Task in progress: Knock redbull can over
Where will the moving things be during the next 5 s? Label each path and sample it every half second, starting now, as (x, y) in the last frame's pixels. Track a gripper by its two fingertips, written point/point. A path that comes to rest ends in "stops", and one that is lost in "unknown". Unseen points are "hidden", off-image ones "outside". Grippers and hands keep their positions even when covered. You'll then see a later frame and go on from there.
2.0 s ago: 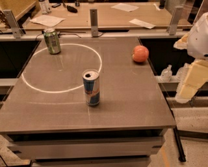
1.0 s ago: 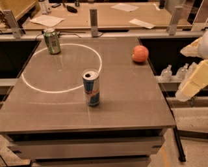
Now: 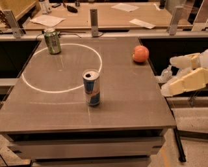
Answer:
white gripper with yellow fingers: (171, 61)/(163, 92) (159, 61)/(147, 94) (154, 64)/(142, 99) (138, 74)/(130, 118) (132, 76)/(122, 122) (129, 77)/(116, 123) (125, 77)/(112, 125) (117, 77)/(103, 123) (112, 77)/(97, 119) (107, 75)/(91, 115) (102, 72)/(85, 110)

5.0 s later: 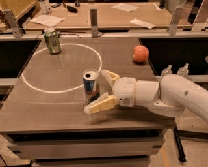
blue and silver Red Bull can: (92, 87) (92, 84) (92, 81) (91, 76) (87, 68) (86, 68) (85, 69) (86, 71) (88, 75) (89, 80) (90, 84)
white gripper with yellow fingers: (102, 72)/(85, 110) (97, 73)/(84, 101) (92, 73)/(82, 92) (87, 71)/(80, 84) (84, 62)/(78, 79) (82, 60)/(77, 78) (77, 59)/(78, 76) (77, 62)/(82, 78) (78, 67)/(86, 81) (79, 73)/(90, 85) (80, 79)/(94, 89)

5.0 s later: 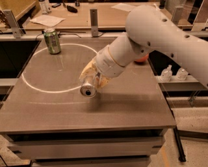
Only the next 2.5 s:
blue and silver Red Bull can: (90, 84) (92, 86) (92, 90) (93, 90) (88, 90) (83, 89)
white gripper with yellow fingers: (80, 79)/(94, 89) (82, 82)/(95, 91) (83, 85)/(96, 94) (84, 86)/(97, 95) (78, 82)/(100, 96) (73, 78)/(103, 97)

